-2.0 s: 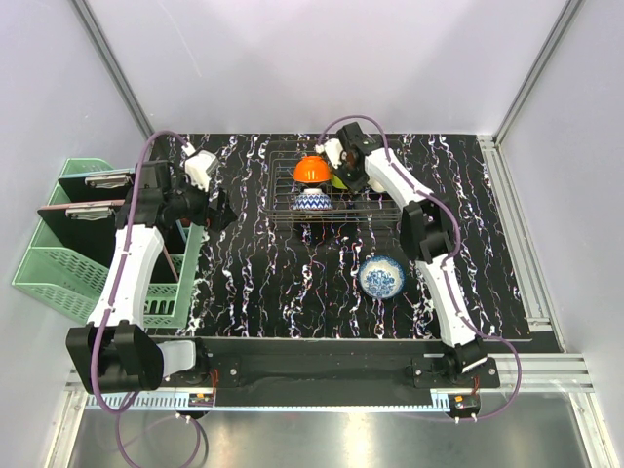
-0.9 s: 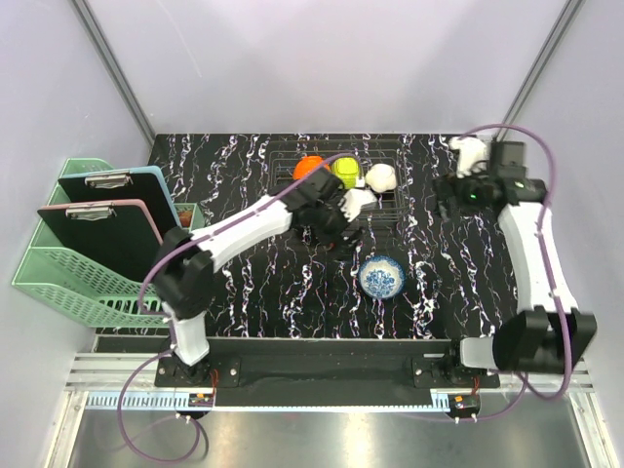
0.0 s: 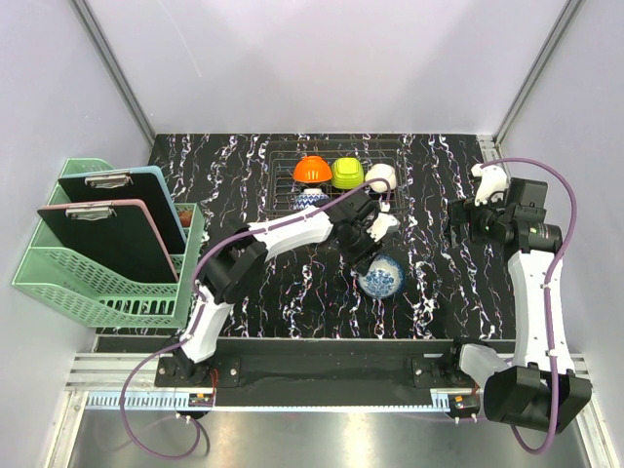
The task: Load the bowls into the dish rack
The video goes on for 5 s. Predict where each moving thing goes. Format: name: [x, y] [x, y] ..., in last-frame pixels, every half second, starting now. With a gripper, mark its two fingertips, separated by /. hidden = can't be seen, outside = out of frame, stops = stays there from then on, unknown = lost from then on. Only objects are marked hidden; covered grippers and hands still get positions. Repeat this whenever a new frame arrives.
blue and white floral bowl: [380, 277] [375, 281] [361, 263] [354, 241] [355, 235] [356, 233] [357, 232] [356, 231] [355, 229] [371, 185] [381, 184]
robot's left gripper: [358, 264]/[365, 274] [365, 269]/[365, 269] [359, 255]/[359, 255] [350, 223]/[350, 223] [353, 219]/[353, 219] [354, 216]/[354, 216] [355, 215]/[355, 215] [354, 213]/[356, 217] [307, 177]/[324, 194] [247, 176]/[270, 189] [228, 191]/[252, 204]
robot's right gripper: [446, 232]/[479, 225] [446, 232]/[479, 225] [426, 231]/[453, 226] [406, 209]/[414, 211] [379, 219]/[384, 223] [369, 225]/[371, 231] [366, 228]/[368, 233] [366, 228]/[367, 233] [364, 227]/[367, 231] [369, 177]/[385, 175] [368, 187]/[388, 180]

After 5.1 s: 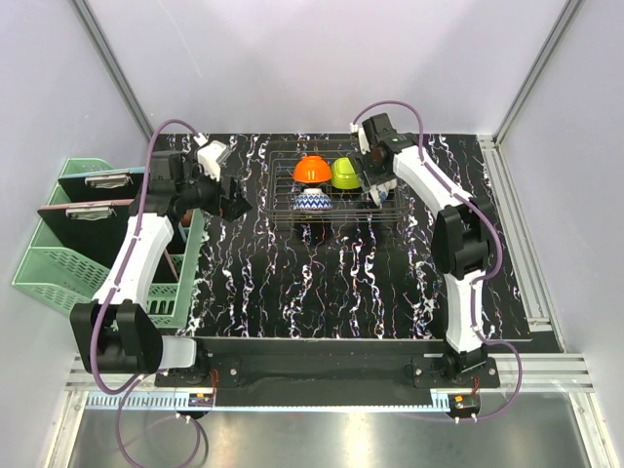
blue and white floral bowl: [382, 187] [374, 191] [367, 195] [362, 198] [362, 200] stops
robot's left gripper: [225, 193]/[250, 206] [219, 195]/[244, 207] [216, 194]/[241, 207] [215, 195]/[240, 209] stops
robot's right gripper: [367, 188]/[387, 179] [363, 193]/[380, 179] [360, 198]/[374, 182] [360, 201]/[374, 184] [352, 208]/[371, 187] [347, 209]/[367, 188] [344, 209]/[365, 188] [348, 207]/[370, 188] [341, 209]/[364, 191] [343, 209]/[366, 192] [358, 197]/[384, 181]

